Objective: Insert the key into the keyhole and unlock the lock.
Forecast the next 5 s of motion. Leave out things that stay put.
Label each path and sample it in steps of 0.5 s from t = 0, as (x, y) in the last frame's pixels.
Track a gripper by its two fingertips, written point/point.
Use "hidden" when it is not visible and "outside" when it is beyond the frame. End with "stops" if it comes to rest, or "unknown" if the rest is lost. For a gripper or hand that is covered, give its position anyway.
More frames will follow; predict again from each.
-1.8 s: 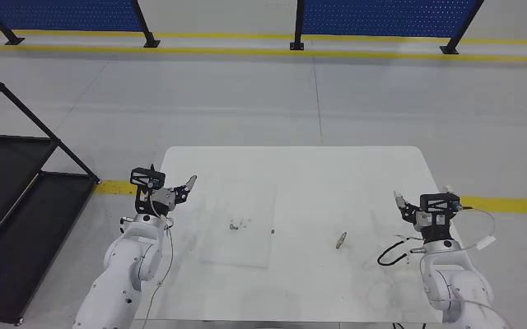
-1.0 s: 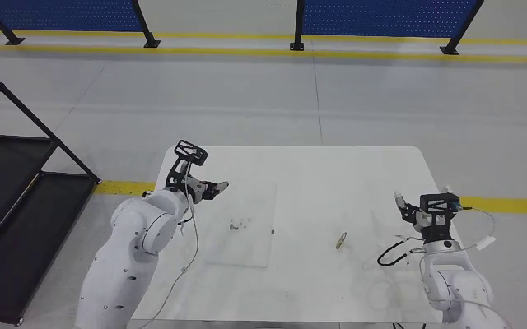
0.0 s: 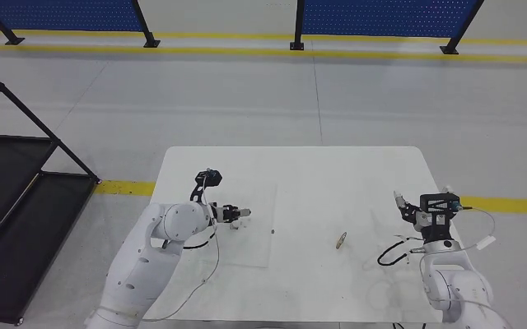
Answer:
small silver key: (234, 227) (234, 227) (234, 227) (235, 227) (226, 215) (212, 202) (203, 191) stops
robot's left gripper: (214, 211)/(251, 211) (227, 217)/(245, 219) (230, 222)/(243, 223) (236, 225)/(236, 225) (228, 211)/(228, 211) (213, 197)/(213, 197) (204, 187)/(204, 187) stops
robot's right gripper: (392, 193)/(448, 190) (392, 193)/(448, 190) (392, 193)/(448, 190) (392, 193)/(448, 190) (392, 193)/(448, 190) (392, 193)/(448, 190) (392, 193)/(448, 190) (390, 193)/(446, 189) (344, 204)/(396, 187) (328, 209)/(379, 199) (329, 209)/(381, 206)

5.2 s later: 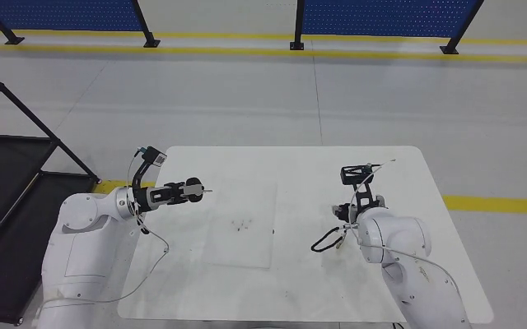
brass padlock: (341, 240) (341, 240) (341, 240) (341, 240) (340, 241) (339, 241) (331, 234) (321, 226) (312, 214) (306, 197) (302, 195)
robot's right gripper: (329, 209)/(381, 206) (329, 209)/(381, 206) (330, 216)/(380, 214) (325, 226)/(371, 226) (323, 234)/(370, 236) (321, 238)/(358, 239) (336, 240)/(344, 240) (327, 231)/(328, 231) (306, 208)/(306, 209) (299, 195)/(299, 195) (299, 195)/(299, 195)

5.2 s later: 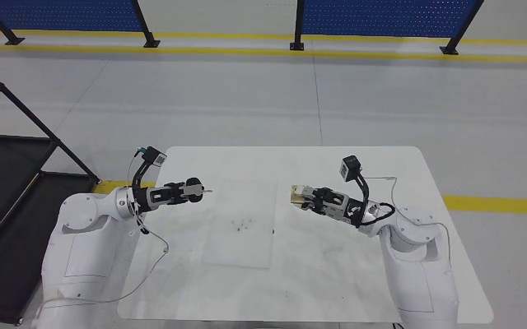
small silver key: (203, 191) (203, 191) (222, 193) (251, 189) (269, 187) (273, 188) (271, 186) (259, 182) (248, 182) (249, 181) (251, 178)
brass padlock: (301, 195) (290, 189) stops
robot's left gripper: (204, 187)/(204, 187) (204, 187)/(204, 187) (210, 187)/(210, 187) (257, 184)/(257, 184) (270, 184)/(270, 184) (273, 184)/(273, 184) (275, 183)/(275, 183) (255, 178)/(255, 177) (251, 176)/(251, 176) (252, 178)/(252, 178) (255, 178)/(255, 178)
robot's right gripper: (295, 192)/(295, 193) (285, 185)/(285, 186) stops

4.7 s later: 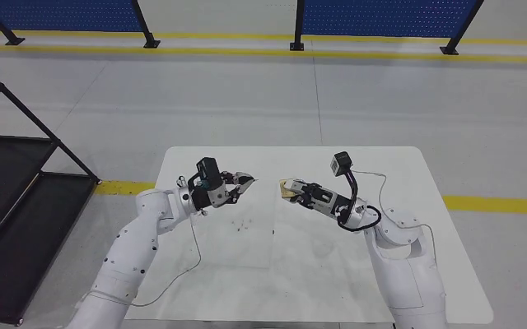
small silver key: (251, 180) (250, 177) (249, 174) (249, 173) (252, 180) (254, 187) (257, 192) (260, 194) stops
robot's left gripper: (254, 178)/(254, 179) (256, 177)/(256, 177) (257, 185)/(257, 186) (252, 176)/(252, 176) (254, 193)/(254, 193) (253, 191)/(253, 191) (257, 198)/(257, 198) (261, 201)/(261, 201) stops

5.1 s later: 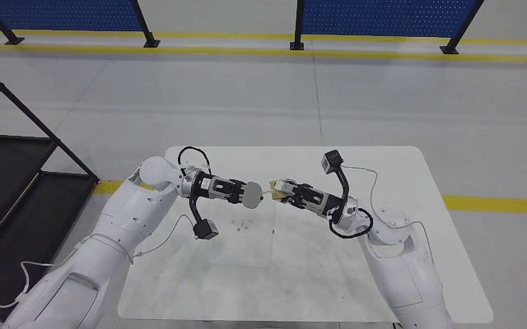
robot's left gripper: (263, 199)/(263, 200) (264, 200)/(264, 200) (265, 199)/(265, 199) (267, 199)/(267, 199) (261, 191)/(265, 200) (233, 172)/(247, 197) (220, 143)/(243, 184) (206, 119)/(224, 157) (214, 130)/(231, 163) (230, 149)/(236, 154) (242, 192)/(237, 169)

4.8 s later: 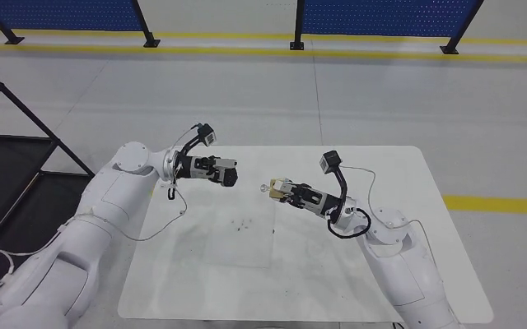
small silver key: (269, 188) (269, 188) (267, 194) (265, 200) (263, 207) stops
brass padlock: (279, 189) (279, 189) (278, 194) (276, 201) (275, 207) stops
robot's left gripper: (236, 178)/(234, 162) (242, 193)/(237, 169) (252, 218)/(243, 191) (258, 214)/(249, 189) (260, 206)/(249, 184) (260, 213)/(253, 194) (259, 210)/(257, 203) (260, 211)/(258, 206) (261, 208)/(261, 208) (263, 207)/(263, 207) (265, 210)/(265, 210)
robot's right gripper: (273, 186)/(273, 187) (273, 186)/(273, 187) (271, 195)/(271, 195) (269, 202)/(269, 202) (268, 205)/(268, 206) stops

